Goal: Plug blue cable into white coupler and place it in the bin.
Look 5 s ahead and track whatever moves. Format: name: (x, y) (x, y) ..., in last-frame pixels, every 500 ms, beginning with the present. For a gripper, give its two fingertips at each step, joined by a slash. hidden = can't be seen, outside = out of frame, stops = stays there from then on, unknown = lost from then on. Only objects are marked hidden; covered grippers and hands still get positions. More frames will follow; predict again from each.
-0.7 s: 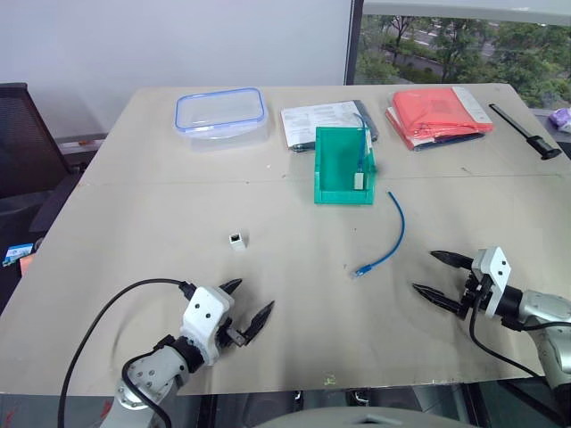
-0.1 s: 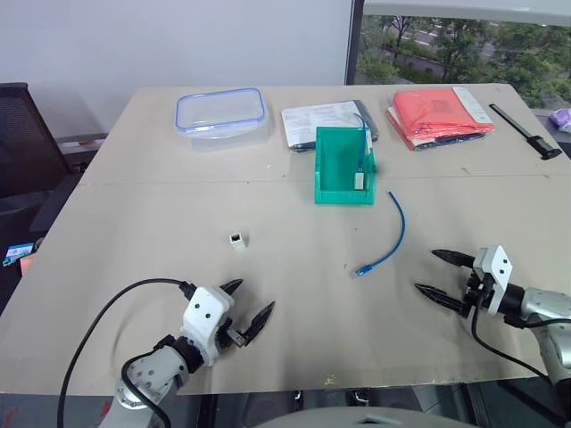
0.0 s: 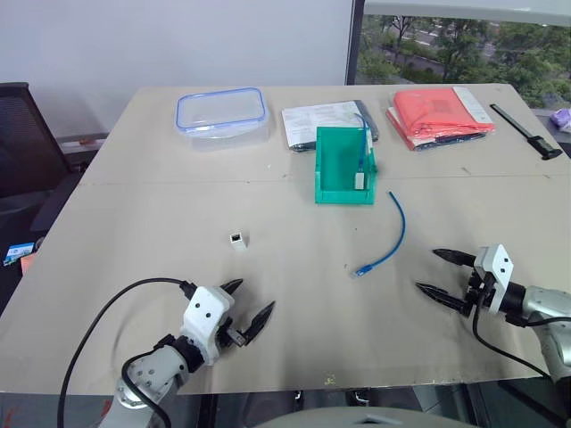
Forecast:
blue network cable: (395, 244) (395, 244) (391, 244) (371, 242) (371, 242) (368, 239) (379, 225) (390, 213) (394, 212) (403, 203) (405, 193)
left gripper: (243, 279)/(276, 300) (266, 272)/(290, 306) (285, 263)/(302, 307) (285, 248)/(302, 287) (306, 236)/(316, 272) (315, 249)/(319, 260) (337, 242)/(338, 246) (352, 234)/(354, 239) (349, 234)/(356, 242) (289, 231)/(305, 246) (214, 234)/(248, 236)
right gripper: (432, 251)/(415, 283) (393, 258)/(388, 283) (356, 260)/(360, 279) (327, 243)/(328, 259) (357, 222)/(348, 262) (378, 233)/(363, 269) (367, 236)/(360, 260) (356, 234)/(355, 247) (355, 225)/(354, 231) (364, 214)/(362, 218) (366, 205)/(364, 209)

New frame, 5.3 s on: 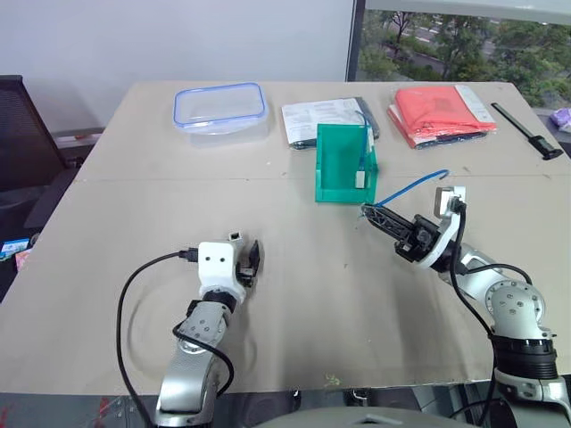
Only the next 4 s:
blue network cable: (401, 192) (401, 192) (385, 190) (369, 194) (362, 196) (358, 195) (355, 193) (347, 162) (347, 136)
white coupler: (237, 242) (238, 239) (311, 249) (332, 256) (334, 256) (331, 257) (328, 259) (330, 206) (331, 174)
left gripper: (219, 243)/(256, 239) (232, 234)/(247, 231) (310, 242)/(321, 252) (337, 250)/(341, 265) (337, 249)/(343, 268) (335, 247)/(342, 277) (333, 245)/(341, 286) (312, 191)/(336, 215) (297, 157)/(329, 171)
right gripper: (363, 204)/(361, 208) (361, 203)/(360, 207) (344, 220)/(340, 226) (334, 238)/(332, 246) (329, 243)/(328, 251) (327, 243)/(326, 251) (326, 243)/(324, 251) (335, 173)/(333, 179) (348, 118)/(345, 121)

